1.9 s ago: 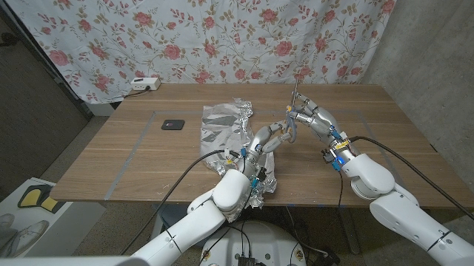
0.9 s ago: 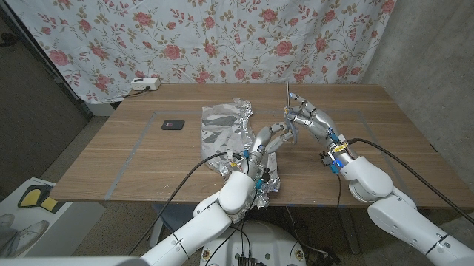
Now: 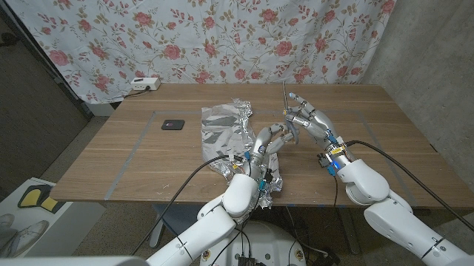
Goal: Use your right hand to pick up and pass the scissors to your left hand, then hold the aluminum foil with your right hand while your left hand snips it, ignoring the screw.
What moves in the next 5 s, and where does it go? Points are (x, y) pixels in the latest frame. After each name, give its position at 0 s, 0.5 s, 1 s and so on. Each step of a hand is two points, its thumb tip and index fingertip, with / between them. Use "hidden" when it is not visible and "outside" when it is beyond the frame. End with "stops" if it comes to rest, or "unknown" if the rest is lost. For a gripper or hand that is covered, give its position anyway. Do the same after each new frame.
grey-handled scissors: (288, 119) (286, 120) (284, 120) (284, 119) (283, 118) (279, 115) (275, 110) (271, 108) (261, 107) (250, 106) (234, 109)
left robot hand: (293, 135)/(287, 129) (294, 133)/(287, 129) (295, 130)/(286, 129) (293, 129)/(284, 129) (292, 129)/(283, 128) (288, 125)/(278, 123) (284, 121)/(272, 119) (281, 118)/(268, 117) (273, 118)/(258, 119) (263, 117)/(247, 121) (240, 123)/(232, 125)
right robot hand: (286, 117)/(290, 95) (284, 117)/(287, 95) (281, 117)/(286, 95) (281, 117)/(288, 98) (283, 115)/(290, 100) (284, 111)/(291, 99) (287, 112)/(293, 100) (290, 114)/(297, 103) (293, 115)/(300, 105) (297, 115)/(304, 106) (298, 116)/(305, 106)

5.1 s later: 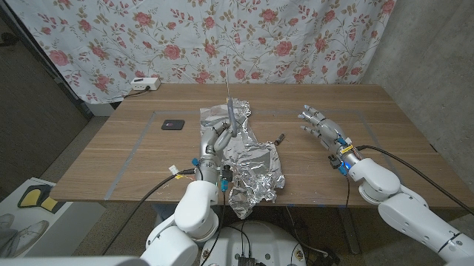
grey-handled scissors: (230, 109) (216, 114) (208, 117) (199, 120) (191, 124) (188, 125) (189, 130) (189, 136) (190, 141) (189, 144) (188, 147)
left robot hand: (236, 124)/(229, 126) (223, 129)/(214, 132) (216, 128)/(208, 133) (206, 125)/(203, 136) (198, 117)/(201, 139) (196, 115)/(201, 142) (196, 118)/(202, 147) (195, 121)/(203, 151) (195, 124)/(204, 156) (194, 127)/(204, 160) (192, 130)/(204, 164)
right robot hand: (298, 116)/(305, 106) (298, 116)/(304, 106) (299, 116)/(306, 107) (300, 116)/(306, 106) (299, 114)/(305, 106) (298, 114)/(304, 105) (296, 116)/(300, 107) (293, 119)/(296, 109) (290, 121)/(291, 112) (280, 126)/(281, 114) (270, 130)/(271, 117)

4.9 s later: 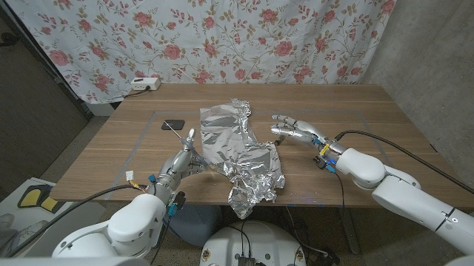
grey-handled scissors: (188, 147) (187, 148) (187, 150) (186, 151) (185, 153) stops
left robot hand: (193, 130)/(204, 163) (191, 132)/(204, 165) (190, 133)/(205, 168) (189, 134)/(205, 169) stops
right robot hand: (271, 129)/(273, 117) (264, 135)/(264, 121) (254, 141)/(256, 126) (247, 147)/(249, 130) (239, 152)/(242, 133) (233, 155)/(238, 137) (228, 161)/(235, 140) (226, 165)/(231, 142) (225, 169)/(226, 147) (229, 171)/(227, 151) (234, 170)/(230, 151)

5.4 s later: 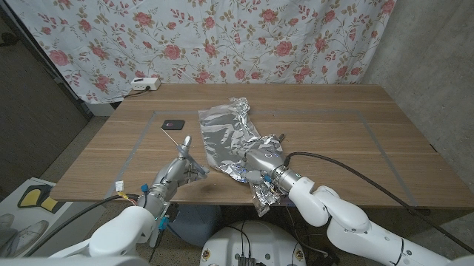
grey-handled scissors: (187, 155) (191, 152) (204, 148) (217, 144) (227, 142) (231, 144) (235, 146) (238, 147) (242, 148) (247, 151) (250, 154)
crumpled aluminum foil sheet: (243, 151) (255, 143) (263, 133) (271, 122) (277, 114) (280, 110) (283, 106) (283, 105) (281, 104) stops
left robot hand: (189, 137)/(207, 170) (194, 134)/(211, 168) (208, 130)/(222, 163) (221, 125)/(232, 159) (232, 124)/(239, 158) (238, 128)/(241, 160) (245, 132)/(242, 163) (251, 135)/(244, 165) (256, 138)/(245, 166) (261, 141)/(249, 170) (264, 144)/(253, 173)
right robot hand: (238, 169)/(232, 151) (248, 155)/(239, 138) (255, 145)/(247, 129) (262, 135)/(254, 120) (268, 129)/(260, 114) (271, 127)/(263, 112) (275, 126)/(266, 111) stops

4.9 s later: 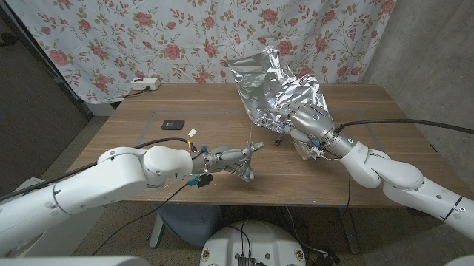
crumpled aluminum foil sheet: (281, 100) (279, 103) (278, 104) (278, 105) (278, 106) (279, 109) (279, 111) (279, 110) (280, 110) (280, 111) (282, 115)
left robot hand: (264, 144)/(252, 174) (267, 143)/(256, 173) (269, 143)/(256, 173) (269, 142)/(257, 173) (268, 142)/(257, 173) (266, 141)/(256, 172) (266, 138)/(256, 171) (268, 143)/(257, 172) (268, 152)/(258, 172) (267, 160)/(258, 173) (267, 157)/(259, 170)
right robot hand: (275, 124)/(265, 110) (273, 126)/(264, 113) (271, 129)/(262, 116) (271, 130)/(262, 118) (270, 131)/(261, 119) stops

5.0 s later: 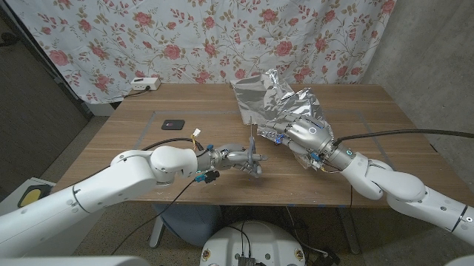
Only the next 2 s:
grey-handled scissors: (251, 149) (247, 146) (242, 144) (238, 145) (233, 146)
left robot hand: (267, 157)/(259, 170) (263, 155)/(256, 167) (259, 154)/(253, 166) (255, 155)/(248, 167) (251, 157)/(244, 169)

